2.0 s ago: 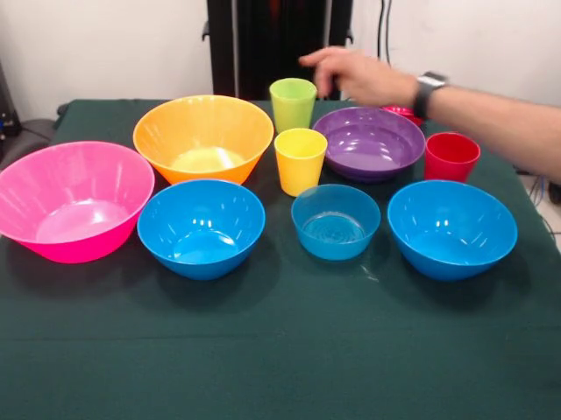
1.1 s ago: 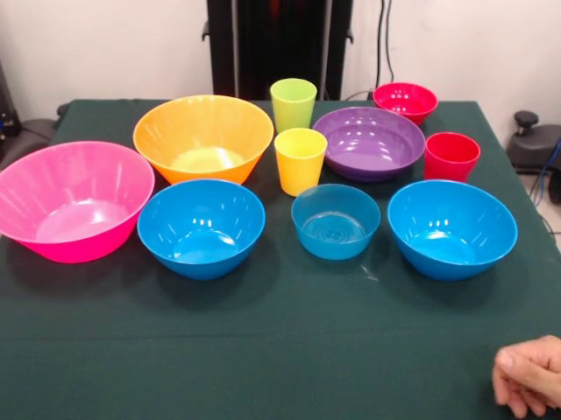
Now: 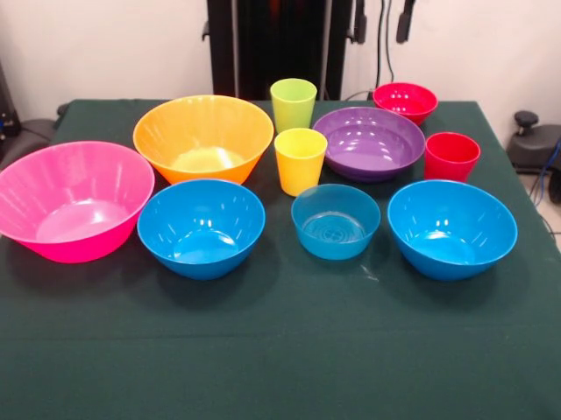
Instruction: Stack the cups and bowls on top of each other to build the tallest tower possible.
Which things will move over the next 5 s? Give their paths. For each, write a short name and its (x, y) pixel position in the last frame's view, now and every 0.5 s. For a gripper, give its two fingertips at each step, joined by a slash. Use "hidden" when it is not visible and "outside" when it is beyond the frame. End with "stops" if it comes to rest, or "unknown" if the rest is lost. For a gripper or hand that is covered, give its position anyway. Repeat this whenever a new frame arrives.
gripper: (400, 42)/(369, 42) (398, 65)/(369, 66) (390, 75)/(362, 76) (401, 76)/(372, 78) (417, 75)/(388, 77) (411, 82)/(383, 84) (407, 87)/(379, 88) (414, 85)/(385, 86) (421, 91)/(393, 90) (410, 102)/(382, 101) (403, 108)/(376, 107)

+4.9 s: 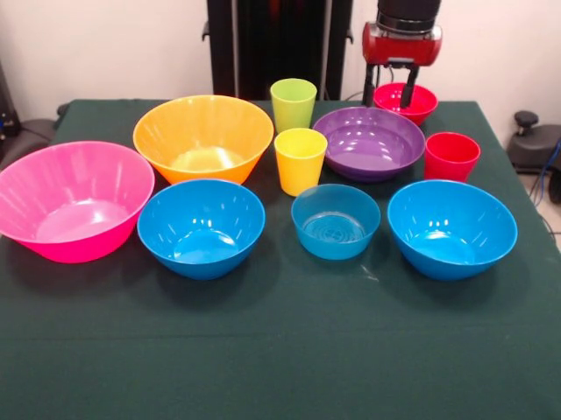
gripper: (403, 108)/(376, 107) (409, 108)/(382, 107) (424, 107)/(397, 105) (414, 113)/(386, 111) (401, 123)/(373, 121) (398, 127)/(370, 125) (393, 120)/(367, 117) (396, 113)/(369, 111) (409, 109)/(383, 107) (424, 107)/(398, 105) (419, 114)/(394, 111)

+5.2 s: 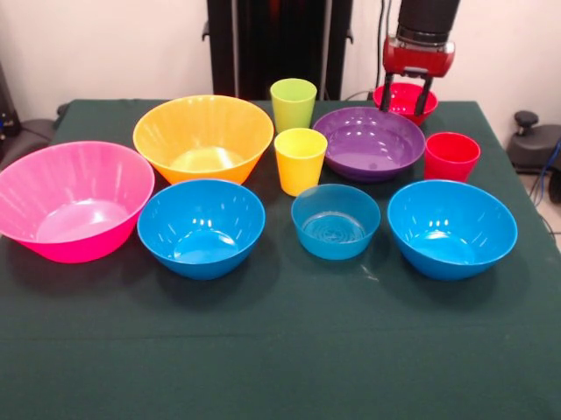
purple bowl: (369, 144) (369, 144) (369, 144) (369, 144) (366, 138) (350, 123) (348, 131) (349, 127) (358, 108) (368, 83) (369, 65)
green cup: (293, 107) (293, 107) (293, 107) (293, 107) (289, 105) (269, 96) (250, 95) (240, 104) (235, 111) stops
gripper: (416, 116)/(391, 113) (410, 126)/(385, 122) (408, 127)/(384, 124) (409, 128)/(384, 124) (404, 131)/(384, 128) (396, 131)/(391, 130) (395, 131)/(390, 130) (399, 123)/(397, 123) (412, 95)/(412, 95) (427, 68)/(427, 68) (427, 48)/(427, 48)

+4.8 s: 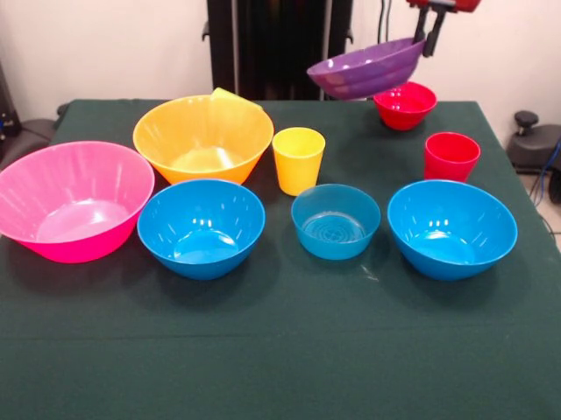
purple bowl: (367, 69) (372, 54) (375, 54) (379, 64) (375, 88) (372, 106) (380, 106) (414, 111) (412, 134) (411, 142) (415, 143)
gripper: (425, 56)/(425, 56) (432, 38)/(432, 38) (442, 35)/(442, 35) (446, 45)/(446, 45) (442, 70)/(442, 70) (436, 90)/(436, 90) (444, 88)/(444, 88) (478, 94)/(478, 94) (477, 123)/(477, 123) (474, 137)/(474, 137) (478, 136)/(478, 136)

